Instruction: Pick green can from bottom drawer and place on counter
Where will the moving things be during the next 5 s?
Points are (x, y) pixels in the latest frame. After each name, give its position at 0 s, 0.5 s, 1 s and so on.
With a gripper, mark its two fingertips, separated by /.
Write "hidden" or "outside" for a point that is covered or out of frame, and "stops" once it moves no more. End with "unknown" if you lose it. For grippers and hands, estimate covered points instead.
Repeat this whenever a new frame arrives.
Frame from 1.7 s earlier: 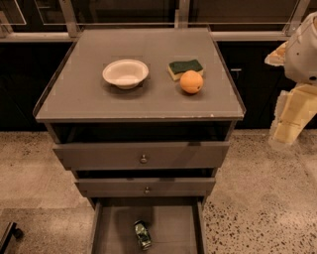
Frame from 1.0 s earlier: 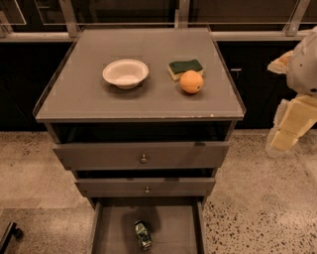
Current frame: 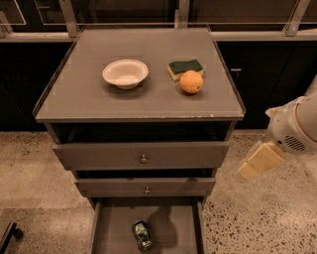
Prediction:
robot gripper: (238, 177)/(266, 113) (235, 183)/(268, 122) (215, 205)/(259, 155) (198, 223)/(251, 184) (193, 230)/(249, 195) (184, 241)/(240, 214) (177, 245)/(232, 224) (174, 248)/(227, 231) outside outside outside

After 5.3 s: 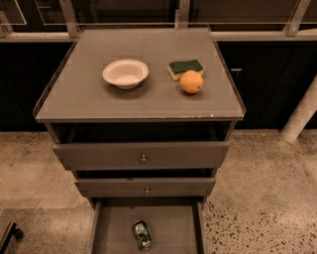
robot gripper: outside (151, 252)/(194, 250) (150, 252)/(194, 244) (148, 247)/(194, 229) (144, 244)/(188, 222) (137, 242)/(180, 219) (131, 241)/(171, 216) (123, 244)/(163, 217) (123, 243)/(161, 216) (121, 241)/(159, 216) (120, 239)/(156, 215)

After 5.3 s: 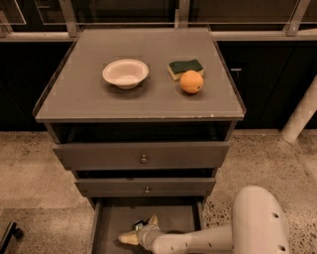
green can: (143, 235) (143, 235) (143, 235) (140, 235) (139, 234) (139, 234) (139, 234) (141, 234) (147, 234) (153, 233) (161, 226)
robot gripper: (119, 238)/(155, 214) (119, 241)/(155, 219) (119, 245)/(156, 224) (127, 239)/(148, 226) (130, 236)/(144, 227) (130, 236)/(144, 227) (130, 236)/(144, 227) (132, 236)/(146, 227) (137, 237)/(152, 226) (144, 237)/(160, 225) (151, 231)/(167, 217)

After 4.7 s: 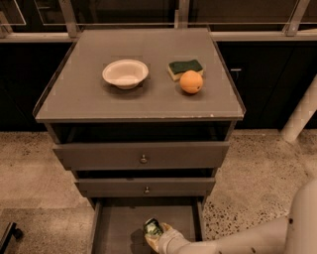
green can: (156, 232) (161, 225) (166, 222) (174, 217) (181, 211) (190, 207) (204, 210) (197, 194) (191, 179) (177, 150) (163, 126)
robot gripper: (146, 236)/(163, 224) (151, 230)/(167, 217) (156, 227)/(173, 214) (163, 222)/(180, 209) (171, 217)/(187, 202) (180, 214)/(196, 197) (194, 218)/(210, 200) (187, 203)/(203, 183) (180, 189)/(196, 166) (166, 162)/(181, 136) (153, 140)/(166, 111)

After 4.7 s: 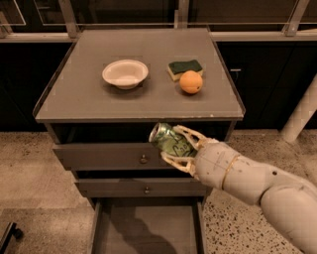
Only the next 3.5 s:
green can: (172, 142) (158, 118) (146, 100) (139, 87) (141, 83) (143, 86) (144, 93) (145, 99)
robot gripper: (162, 154)/(176, 127) (148, 133)/(161, 102) (136, 114)/(150, 84) (129, 100)/(143, 71) (131, 94)/(146, 68) (132, 97)/(147, 71) (131, 108)/(155, 61) (129, 119)/(162, 51)

